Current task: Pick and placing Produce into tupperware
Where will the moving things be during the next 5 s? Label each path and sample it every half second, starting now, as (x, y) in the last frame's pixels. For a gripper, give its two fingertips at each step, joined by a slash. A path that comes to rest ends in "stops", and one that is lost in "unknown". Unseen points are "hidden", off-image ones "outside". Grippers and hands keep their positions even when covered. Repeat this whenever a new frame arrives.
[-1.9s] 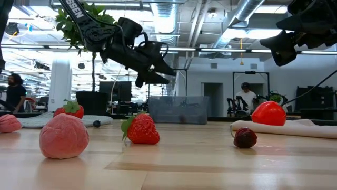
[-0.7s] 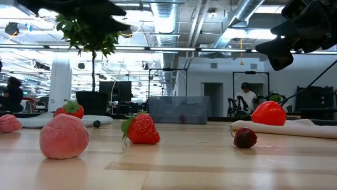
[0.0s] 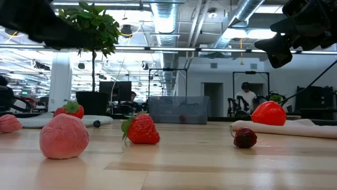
smooth red strawberry with green leaves: (74, 111) (74, 111) (74, 111) (77, 112) (78, 112) (79, 113) (82, 112) (88, 111) (95, 110) (134, 86) (152, 64)
robot's left gripper: (92, 46)/(88, 41) (79, 79)/(73, 79) (68, 102)/(62, 104) (75, 103)/(73, 105) (77, 102)/(76, 104) (79, 101)/(77, 104) (84, 107)/(84, 110) (86, 107)/(86, 107) (101, 96)/(101, 96) (138, 71)/(138, 71) (157, 49)/(157, 49)
robot's right gripper: (271, 28)/(255, 46) (271, 28)/(255, 46) (268, 31)/(253, 48) (265, 35)/(251, 51) stops

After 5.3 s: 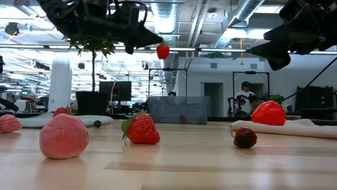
smooth red strawberry with green leaves: (163, 51) (148, 21) hidden (165, 28) (165, 49) (166, 75) (166, 90) (166, 103) (165, 116) stops
robot's left gripper: (163, 39)/(163, 39) (154, 8)/(154, 8) outside (160, 9)/(160, 9) (165, 42)/(165, 42) (167, 71)/(167, 71) (167, 73)/(169, 72) (174, 69)/(175, 63) (177, 75)/(176, 68) (169, 73)/(164, 64) (178, 65)/(177, 55)

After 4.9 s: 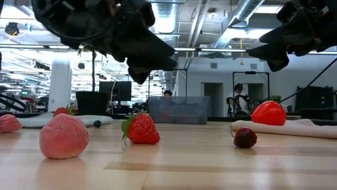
robot's left gripper: (177, 65)/(175, 55) (191, 84)/(191, 75) (206, 105)/(208, 96) (218, 114)/(221, 104) (219, 118)/(223, 109) (228, 128)/(232, 118) (226, 131)/(230, 120) (221, 145)/(227, 138) (224, 143)/(229, 136) (232, 134)/(232, 134) (229, 136)/(233, 131)

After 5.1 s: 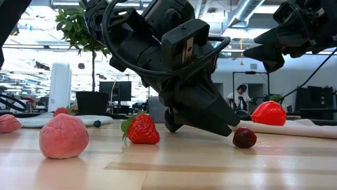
dark red cherry with stem: (244, 138) (244, 138) (244, 138) (242, 137) (239, 136) (236, 136) (231, 106) (198, 75) (186, 82) (178, 88) (180, 86)
robot's left gripper: (230, 135)/(235, 126) (238, 126)/(246, 112) (244, 139)/(252, 127) (244, 140)/(252, 131) (243, 142)/(251, 135) (249, 136)/(249, 136) (232, 94)/(232, 94) (197, 67)/(197, 67) (177, 80)/(177, 80) (177, 81)/(177, 81) (176, 81)/(181, 79)

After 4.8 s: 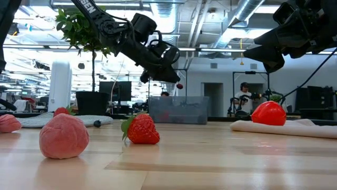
dark red cherry with stem: (180, 87) (181, 86) (180, 86) (181, 84) (184, 93) (193, 112) (197, 120) stops
robot's left gripper: (177, 81)/(179, 80) (175, 82)/(181, 79) (172, 82)/(178, 80) (174, 79)/(181, 76) (172, 82)/(182, 78) (177, 79)/(188, 74) (181, 36)/(185, 18) (144, 10)/outside (130, 3)/outside (126, 22)/outside (126, 22)/outside
robot's right gripper: (254, 41)/(243, 55) (254, 41)/(243, 55) (254, 41)/(243, 55) (254, 41)/(243, 55) (254, 41)/(243, 55) (254, 41)/(243, 55) (255, 43)/(244, 58) (248, 22)/(238, 40) (227, 31)/(218, 50) (200, 70)/(195, 85) (228, 94)/(219, 110)

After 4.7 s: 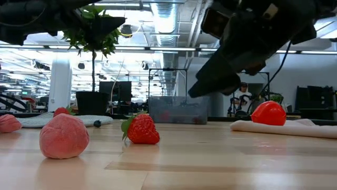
small red fruit: hidden hidden hidden hidden hidden hidden hidden hidden hidden (211, 62) (199, 68)
robot's left gripper: (126, 19)/outside (126, 21)/outside (126, 22)/outside (122, 18)/outside (119, 17)/outside (118, 24)/outside (118, 25)/outside (116, 24)/outside (116, 24)/outside (116, 27)/outside (115, 27)/outside
robot's right gripper: (196, 81)/(188, 97) (285, 64)/(270, 95) outside outside outside outside outside outside outside (222, 75)/(227, 77) (189, 75)/(193, 77)

